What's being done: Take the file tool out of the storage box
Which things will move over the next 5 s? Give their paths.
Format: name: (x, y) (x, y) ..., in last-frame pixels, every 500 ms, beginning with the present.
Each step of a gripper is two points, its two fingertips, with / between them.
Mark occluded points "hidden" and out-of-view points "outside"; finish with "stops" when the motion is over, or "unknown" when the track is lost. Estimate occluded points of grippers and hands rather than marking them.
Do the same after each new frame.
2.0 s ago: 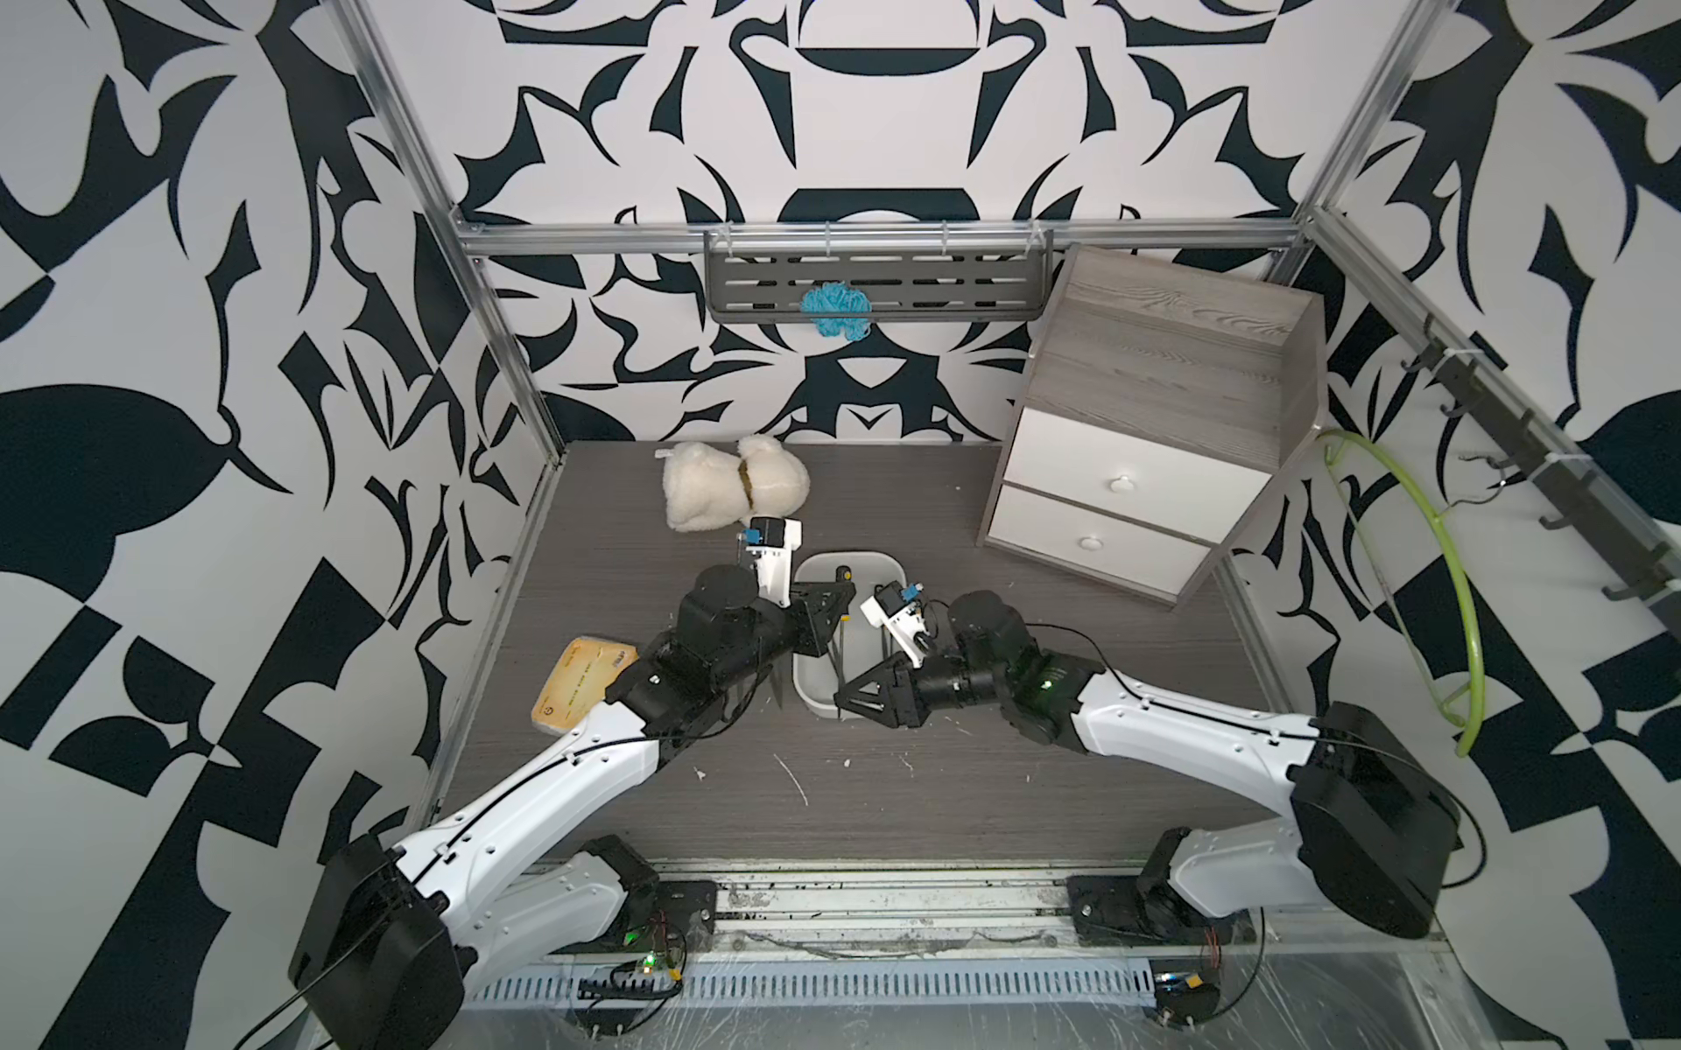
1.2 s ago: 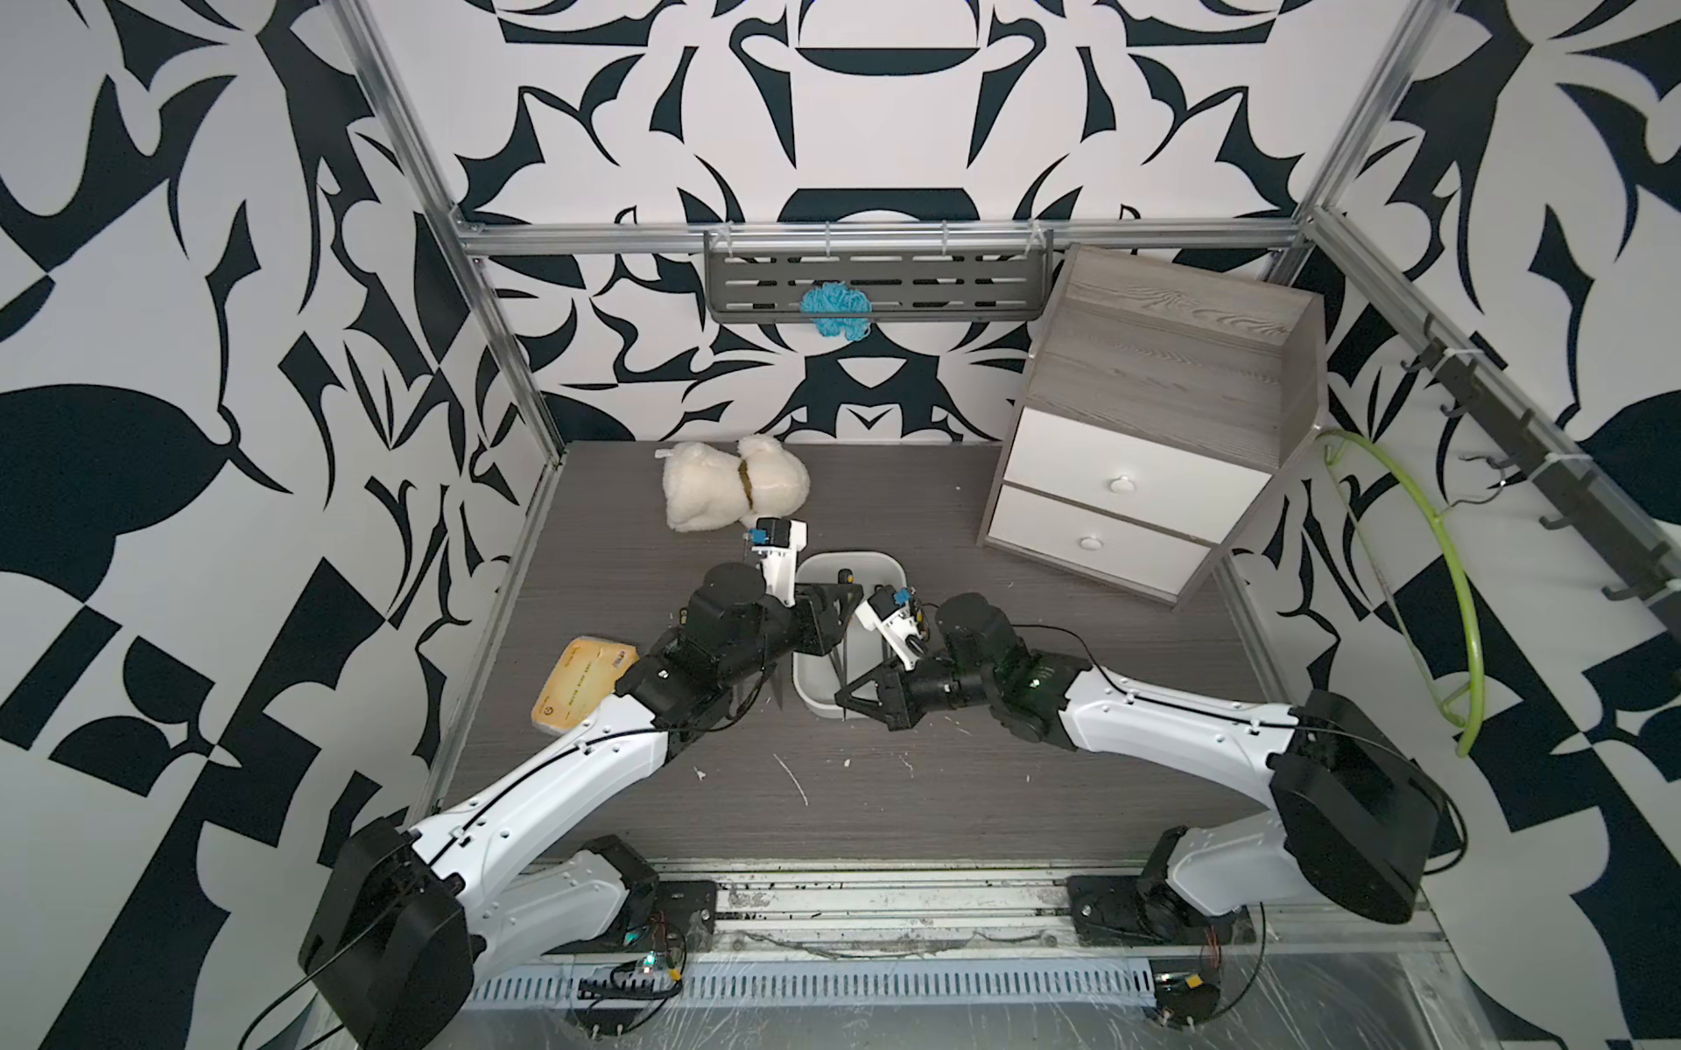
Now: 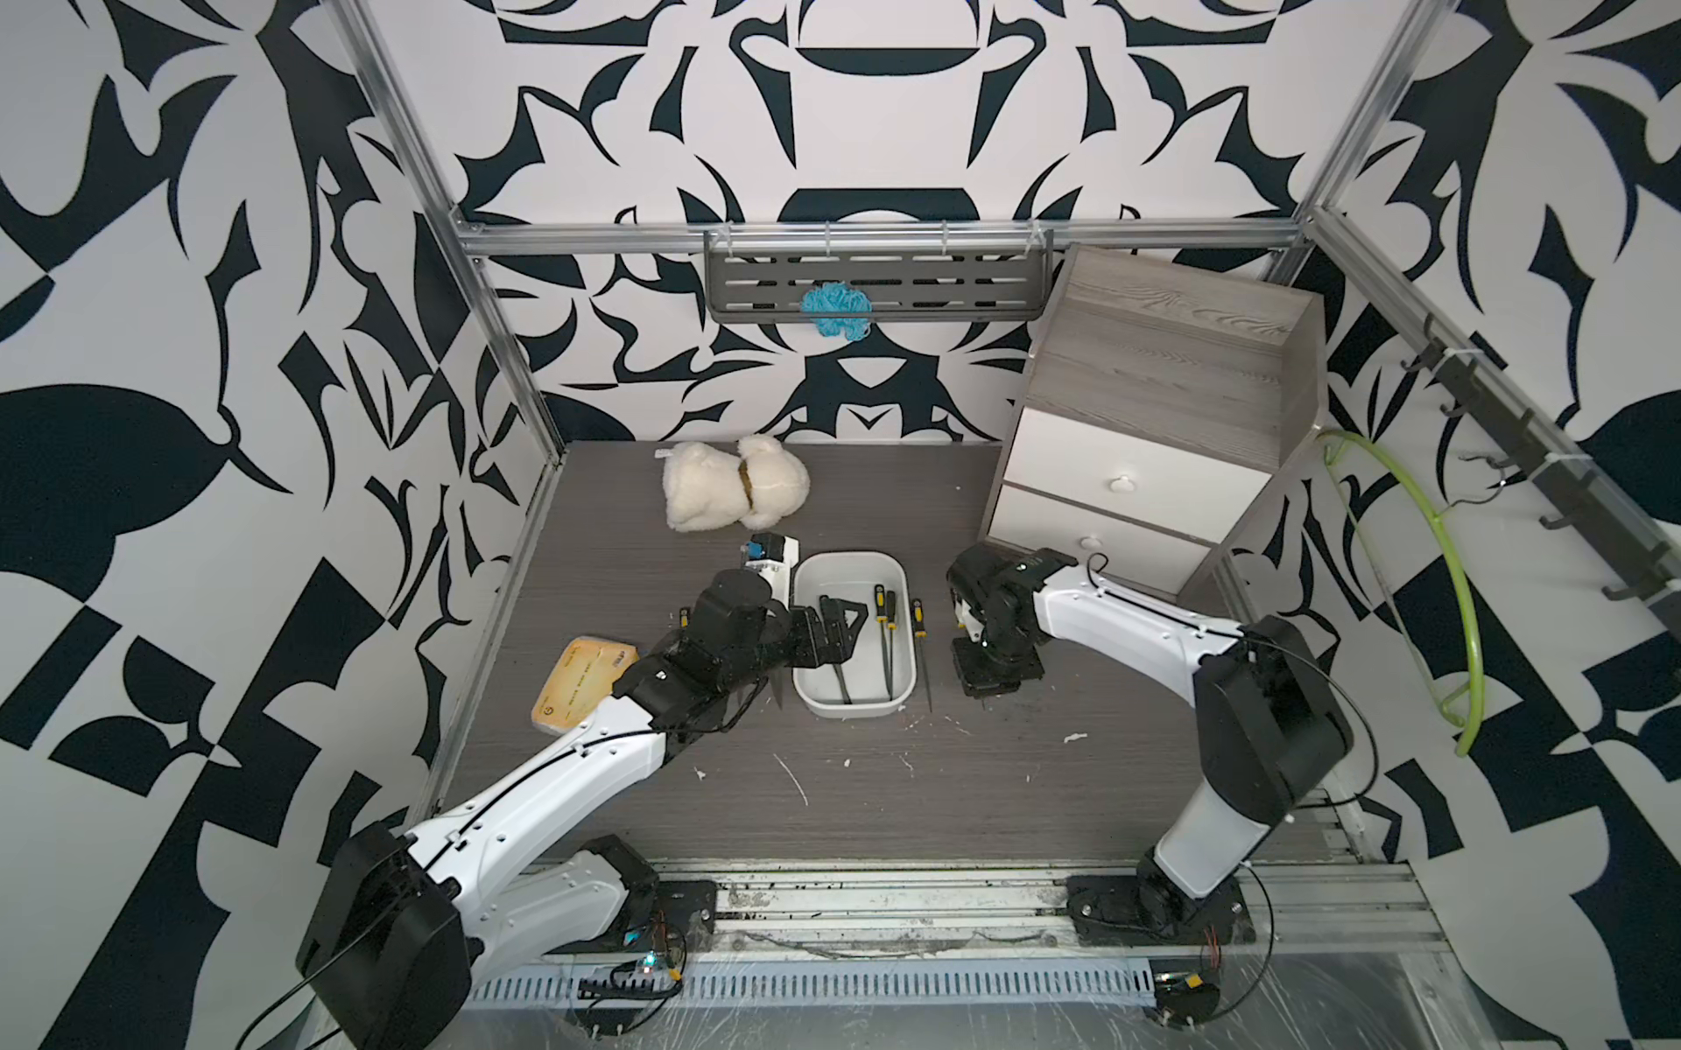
left gripper: (869, 606)/(851, 648) (869, 609)/(851, 651) (869, 609)/(851, 651) (869, 609)/(851, 651) (877, 606)/(848, 625) (877, 616)/(838, 625) (877, 625)/(827, 625) (866, 621)/(824, 621) (855, 618)/(831, 618) (853, 600)/(839, 600) (847, 585)/(839, 593)
right gripper: (967, 682)/(977, 685) (948, 688)/(959, 688) (948, 685)/(964, 685) (946, 685)/(972, 685) (956, 628)/(964, 654) (960, 629)/(974, 658) (964, 630)/(985, 661) (964, 630)/(985, 661) (964, 630)/(985, 661) (958, 632)/(980, 663) (916, 647)/(941, 675)

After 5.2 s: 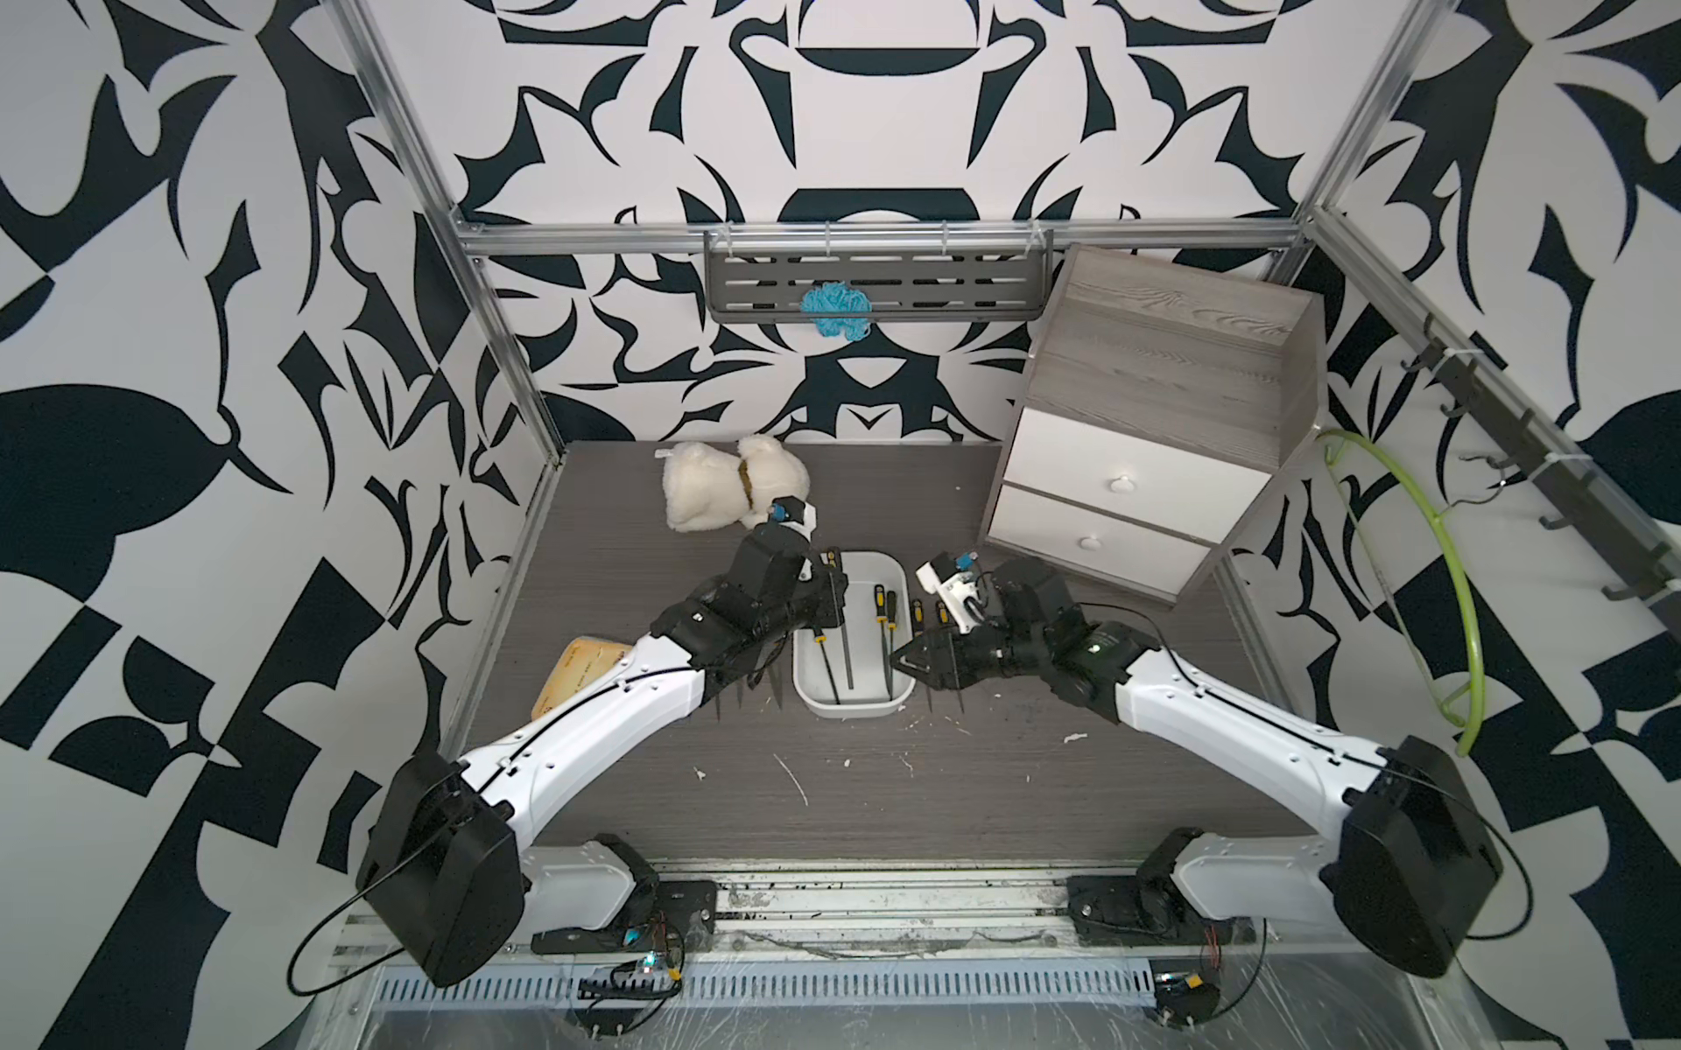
file with black and yellow handle: (843, 619) (845, 622) (856, 624) (935, 632) (998, 648) (984, 652) stops
left gripper: (843, 583)/(838, 596) (846, 586)/(841, 599) (854, 586)/(846, 606) (867, 586)/(853, 628) (866, 598)/(852, 640) (870, 602)/(855, 643) (873, 605)/(857, 643) (882, 611)/(854, 637) (895, 617)/(851, 625) stops
right gripper: (890, 656)/(917, 682) (867, 669)/(886, 690) (861, 680)/(873, 694) (940, 689)/(949, 697) (997, 699)/(1008, 701) (987, 692)/(1000, 692) (984, 691)/(1005, 691) (979, 669)/(1001, 679) (972, 637)/(991, 666) stops

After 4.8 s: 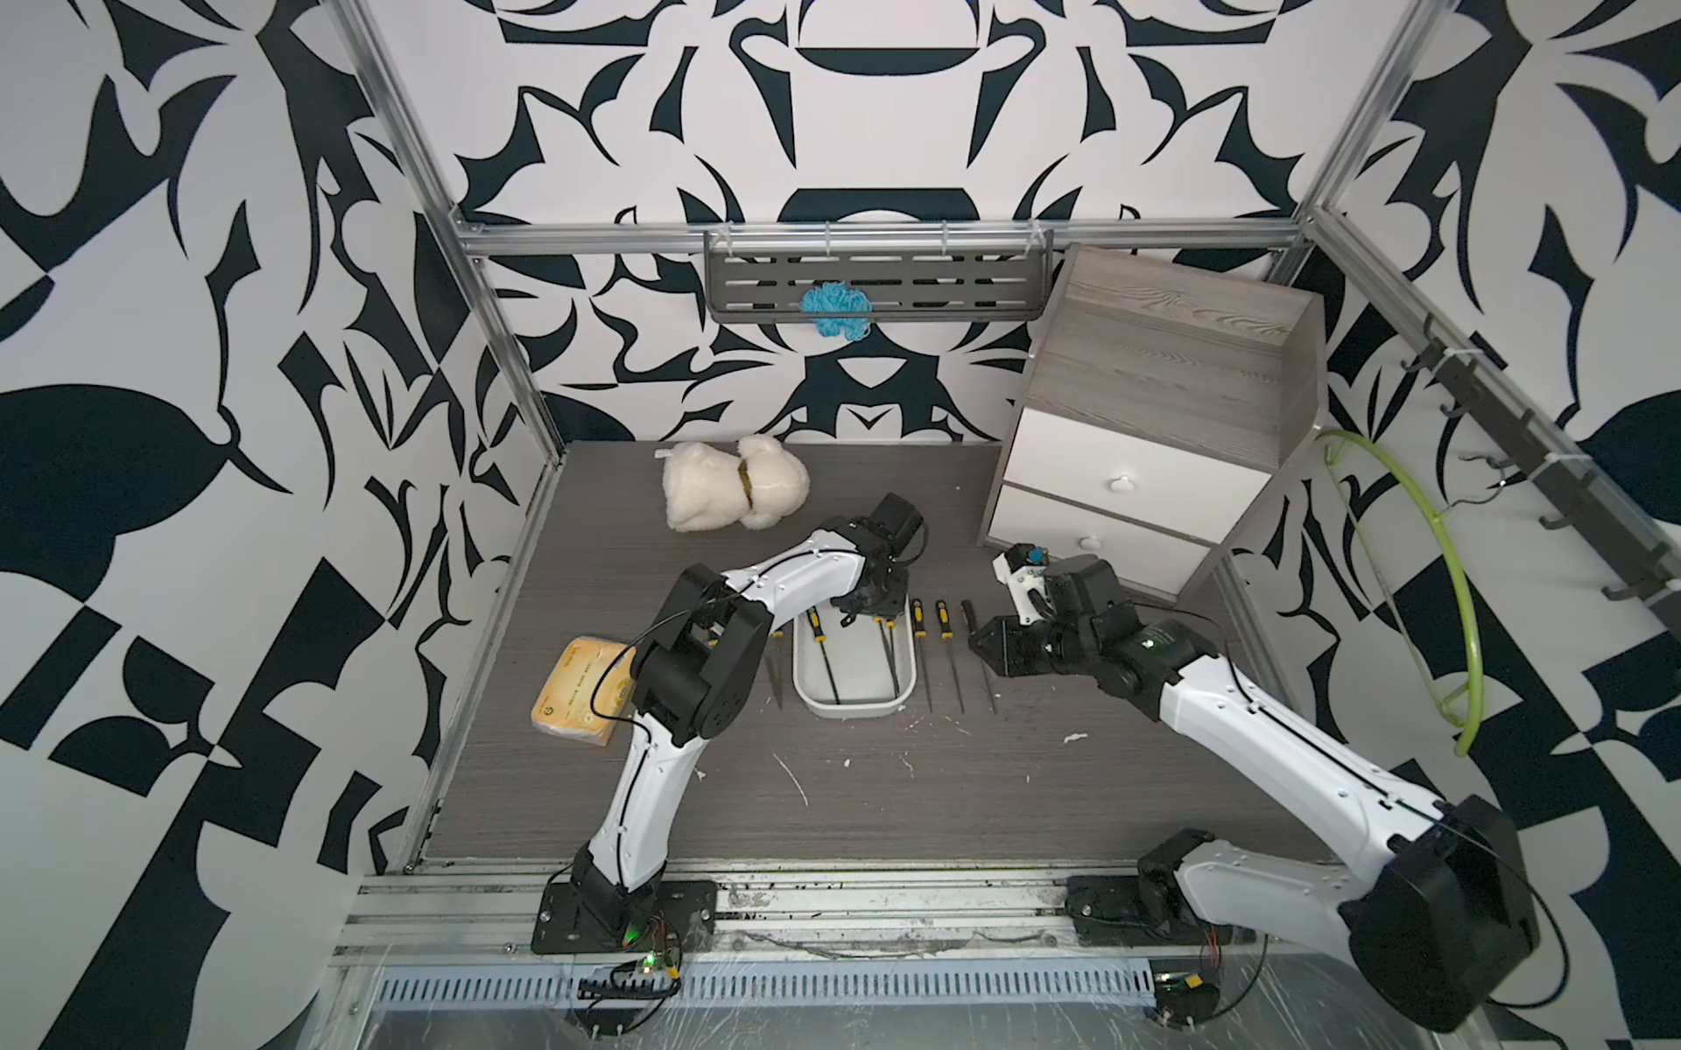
file with black and yellow handle: (885, 640) (869, 640) (854, 640) (861, 643) (864, 593) (843, 643) (846, 643) (843, 643) (844, 643) (877, 640) (973, 640)
left gripper: (893, 614)/(862, 617) (881, 616)/(859, 617) (869, 617)/(856, 617) (869, 622)/(856, 622) (872, 578)/(859, 578) (849, 606)/(843, 617) (851, 604)/(846, 614) (848, 604)/(843, 614) (847, 603)/(840, 620) (854, 602)/(840, 644) (857, 604)/(840, 649)
right gripper: (969, 640)/(993, 672) (969, 640)/(993, 672) (969, 640)/(993, 672) (969, 640)/(993, 672) (967, 640)/(990, 672) (906, 667)/(933, 693) (854, 682)/(883, 706) (838, 698)/(862, 719) (839, 695)/(847, 705) (876, 691)/(884, 701) (978, 696)/(988, 700)

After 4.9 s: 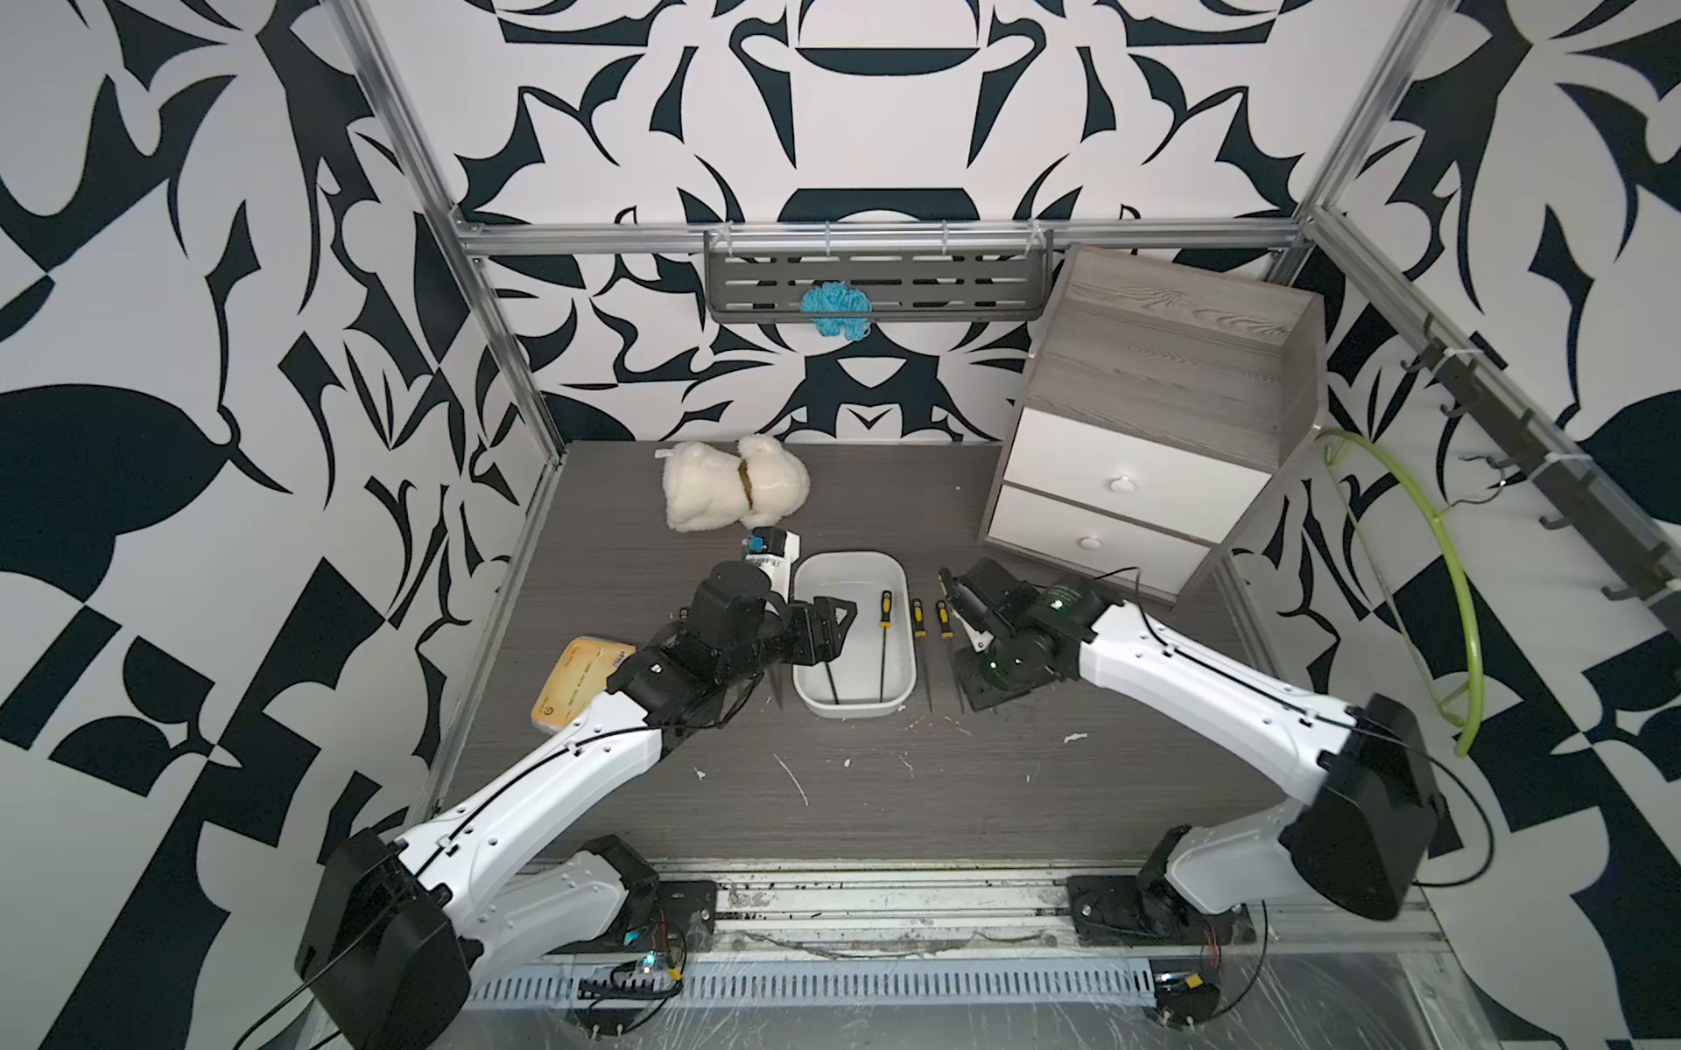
file with black and yellow handle: (964, 638) (1011, 648) (1012, 658) (1011, 661) (1011, 661) (1011, 661) (1011, 661) (1011, 661) (1011, 661) hidden (1011, 661)
file with black and yellow handle: (885, 646) (885, 646) (885, 646) (885, 646) (885, 646) (885, 646) (879, 646) (864, 646) (867, 612) (828, 640) (825, 651)
left gripper: (856, 604)/(840, 648) (859, 606)/(840, 651) (859, 610)/(840, 653) (865, 605)/(848, 643) (880, 607)/(855, 631) (895, 617)/(857, 624) (892, 616)/(862, 619) (875, 619)/(862, 619) (875, 588)/(862, 588) (836, 596)/(830, 609) (835, 605)/(830, 616)
right gripper: (969, 696)/(980, 701) (1013, 698)/(1024, 698) (1015, 696)/(1027, 696) (1010, 684)/(1031, 686) (1003, 670)/(1028, 684) (995, 666)/(1014, 693) (990, 664)/(1011, 693) (990, 664)/(1011, 693) (985, 664)/(1009, 696) (925, 688)/(959, 716) (851, 703)/(883, 730)

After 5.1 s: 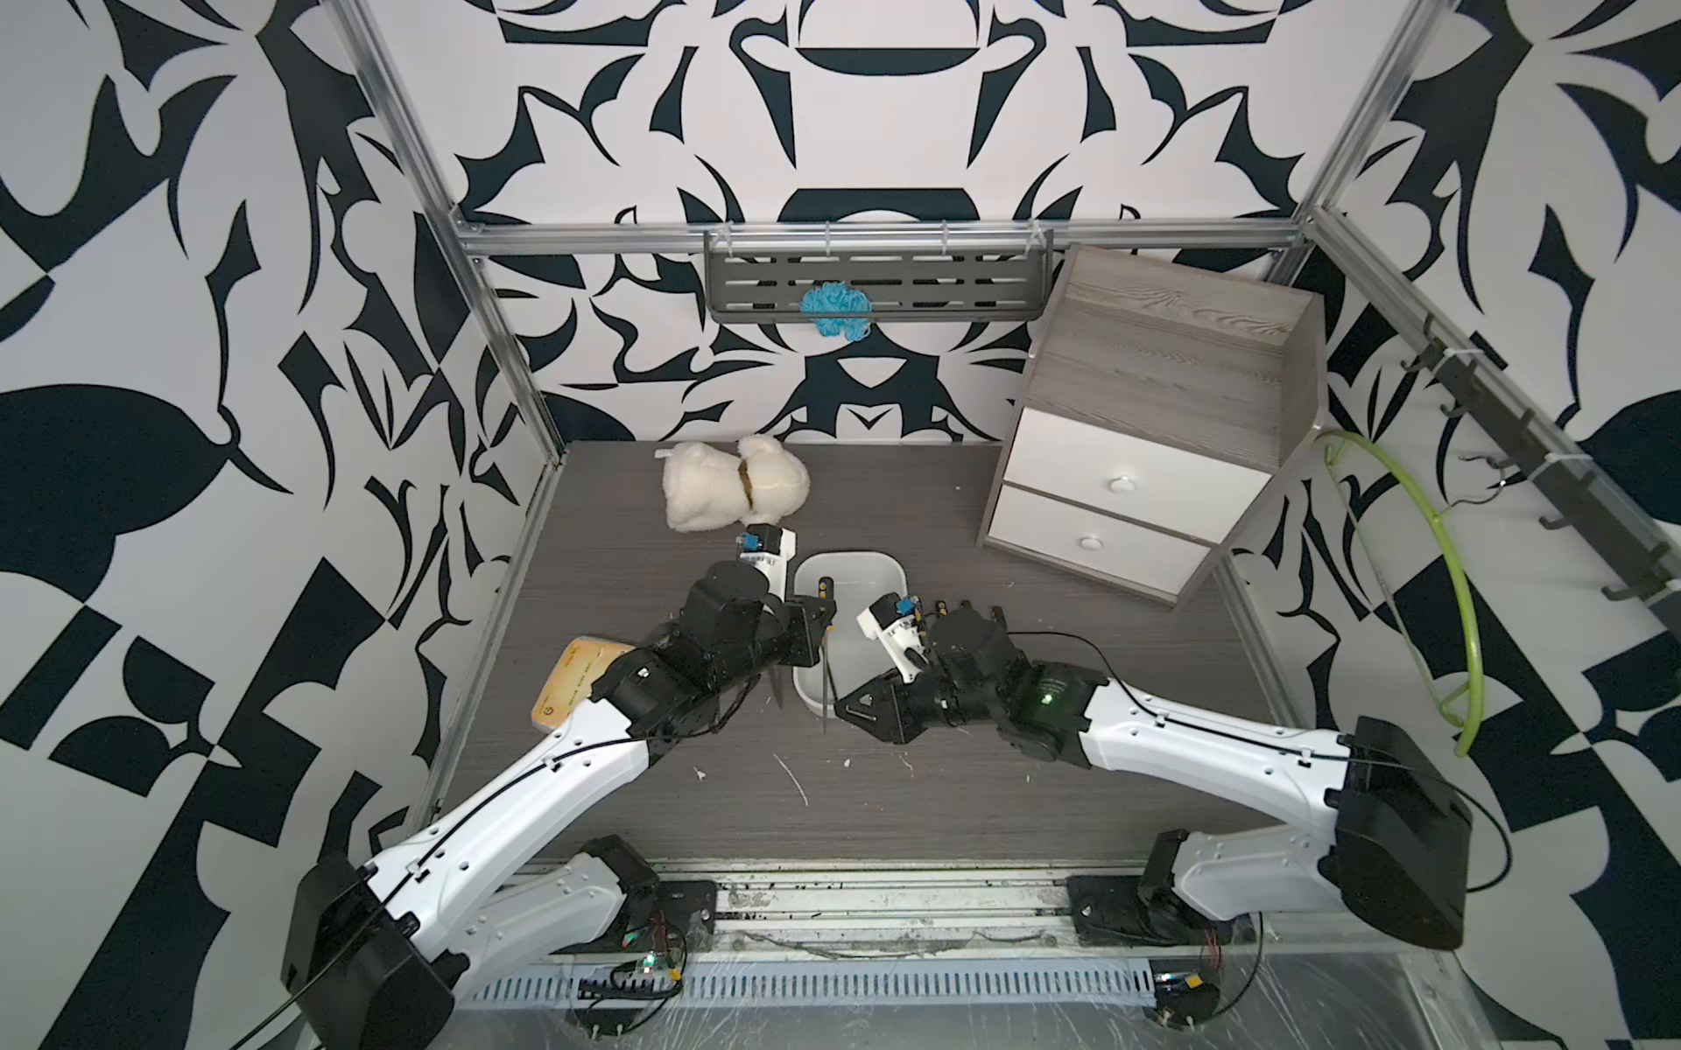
file with black and yellow handle: (825, 654) (827, 656) (825, 654) (825, 654) hidden (1038, 654) (1035, 661) stops
left gripper: (835, 606)/(830, 617) (832, 613)/(827, 624) (831, 608)/(824, 623) (836, 605)/(825, 638) (852, 609)/(838, 649) (864, 617)/(846, 661) (856, 633)/(835, 680) (856, 633)/(835, 680) (856, 633)/(835, 680) (839, 659)/(818, 707) (822, 686)/(801, 735)
right gripper: (835, 706)/(867, 732) (812, 708)/(841, 730) (814, 702)/(828, 717) (837, 697)/(845, 706) (951, 690)/(960, 695) (1035, 690)/(1045, 690) (1040, 698)/(1051, 698) (1037, 700)/(1054, 700) (1031, 692)/(1058, 692) (945, 673)/(974, 673) (850, 652)/(880, 652)

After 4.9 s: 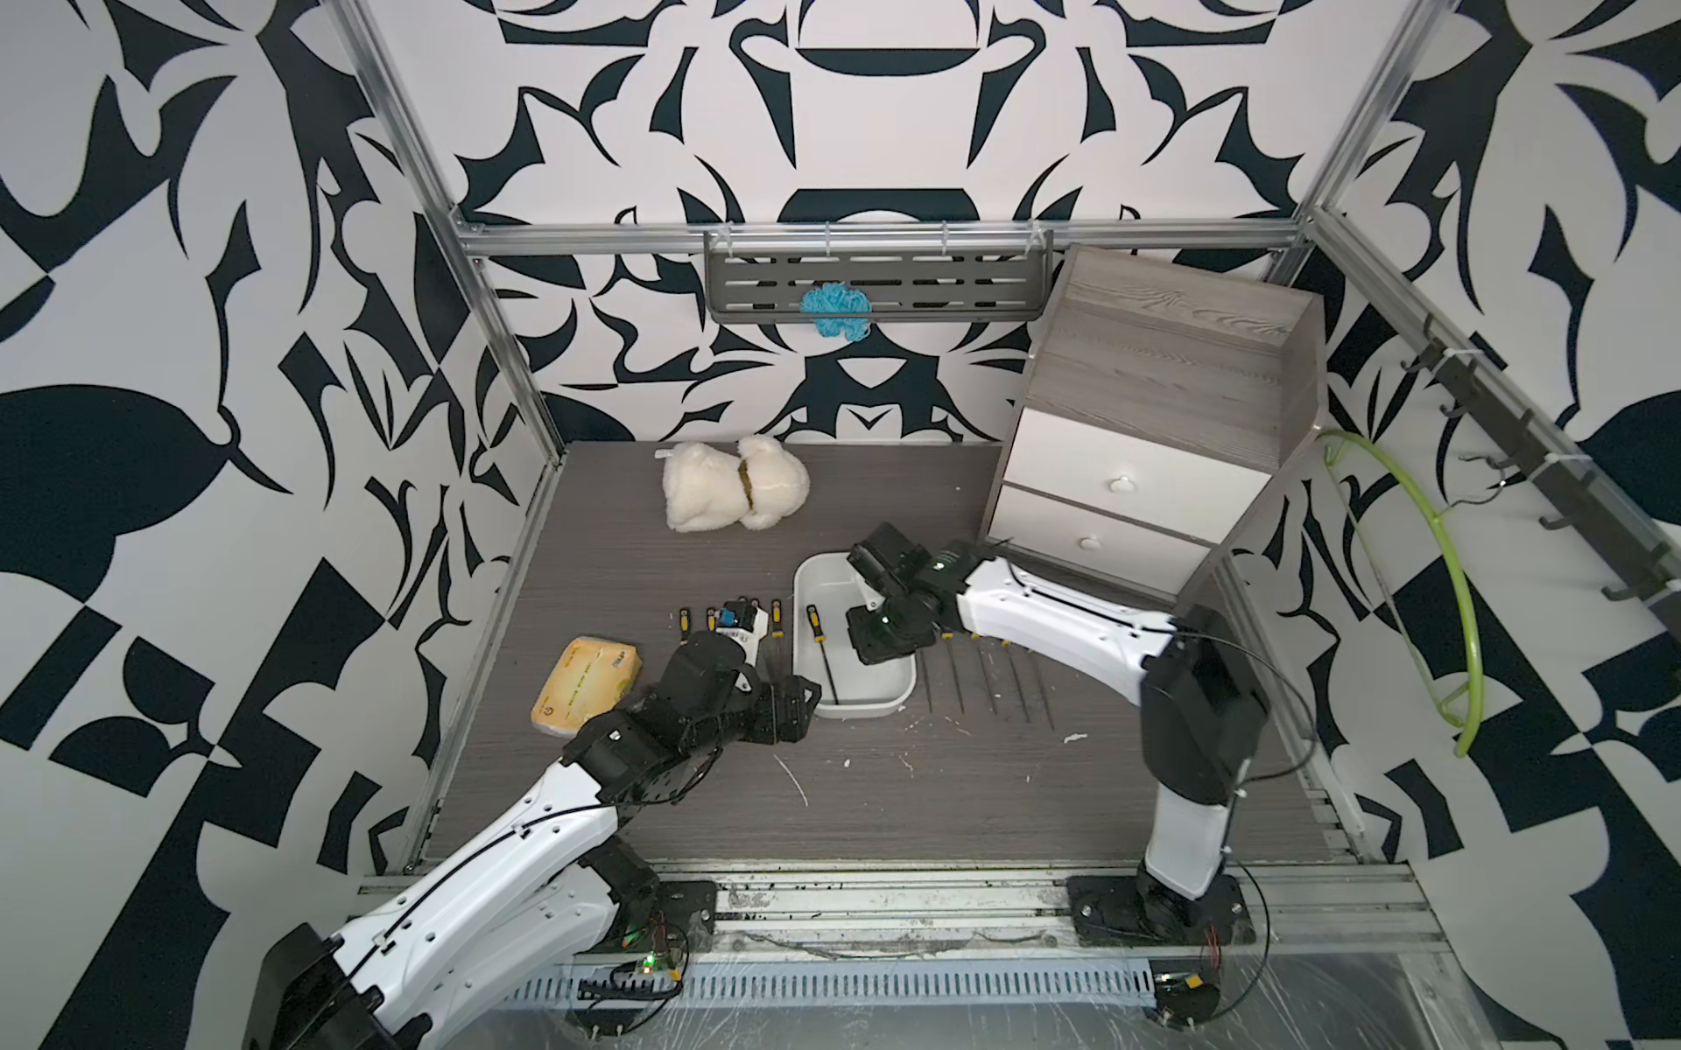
file with black and yellow handle: (822, 654) (822, 654) (827, 654) (843, 649) (839, 627) (830, 607) (825, 614) (817, 614) (806, 609) (780, 596) (708, 670)
left gripper: (822, 685)/(801, 735) (819, 688)/(801, 735) (822, 690)/(804, 735) (824, 693)/(806, 737) (828, 686)/(808, 734) (839, 676)/(814, 727) (856, 672)/(825, 719) (852, 669)/(829, 705) (832, 667)/(822, 683) (798, 656)/(789, 669) (709, 714)/(697, 715)
right gripper: (859, 656)/(888, 656) (812, 635)/(848, 633) (814, 635)/(835, 633) (830, 631)/(844, 628) (827, 613)/(840, 610) (820, 590)/(831, 591) (814, 580)/(820, 591) (806, 577)/(812, 588) (810, 584)/(821, 599) (820, 600)/(846, 627) (883, 631)/(912, 662)

